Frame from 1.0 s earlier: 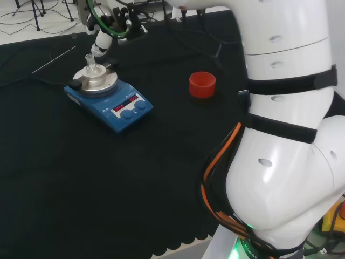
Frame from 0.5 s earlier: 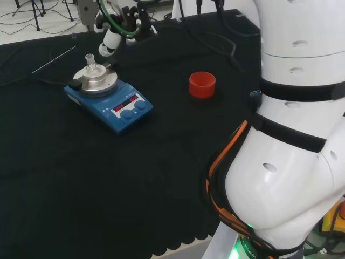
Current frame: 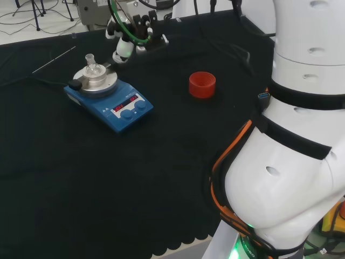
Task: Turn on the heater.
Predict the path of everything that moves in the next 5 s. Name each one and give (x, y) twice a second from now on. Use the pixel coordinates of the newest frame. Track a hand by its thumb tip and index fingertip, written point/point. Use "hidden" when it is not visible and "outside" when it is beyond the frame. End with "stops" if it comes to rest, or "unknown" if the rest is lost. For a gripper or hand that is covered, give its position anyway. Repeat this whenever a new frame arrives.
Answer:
white and black robot hand: (119, 60)/(110, 37) (132, 72)/(121, 48) (138, 78)/(126, 55) (143, 84)/(129, 65) (149, 90)/(131, 77) (150, 97)/(130, 86) (150, 104)/(129, 94) (148, 109)/(127, 101) (148, 112)/(126, 105) (148, 114)/(127, 107) (149, 114)/(128, 108)

